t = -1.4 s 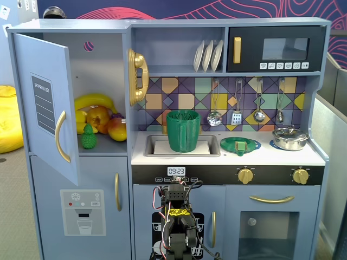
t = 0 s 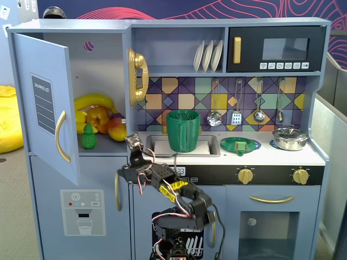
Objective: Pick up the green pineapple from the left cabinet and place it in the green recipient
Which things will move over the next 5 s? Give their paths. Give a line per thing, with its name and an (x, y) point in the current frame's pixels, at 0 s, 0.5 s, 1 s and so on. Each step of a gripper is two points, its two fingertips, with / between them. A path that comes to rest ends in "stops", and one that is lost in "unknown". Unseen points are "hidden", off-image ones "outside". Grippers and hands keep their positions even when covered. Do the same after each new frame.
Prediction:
green toy pineapple: (88, 137) (88, 137) (88, 137) (88, 137) (88, 137) (88, 137) (91, 137) (95, 137) (123, 132) hidden hidden
gripper: (118, 163)/(119, 163) (100, 142)/(111, 137) (99, 133)/(116, 128) (95, 130)/(112, 125) (92, 132)/(109, 126) (89, 129)/(106, 123) (88, 130)/(93, 128) (88, 129)/(92, 126) (122, 123)/(126, 121) (167, 115)/(172, 114) (185, 98)/(190, 98)

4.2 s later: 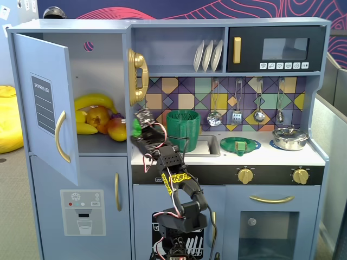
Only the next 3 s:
gripper: (138, 124)/(143, 121) (181, 108)/(186, 108) (187, 97)/(191, 96) (188, 96)/(202, 95) (186, 102)/(201, 101) (183, 128)/(197, 127) (183, 204)/(192, 205)

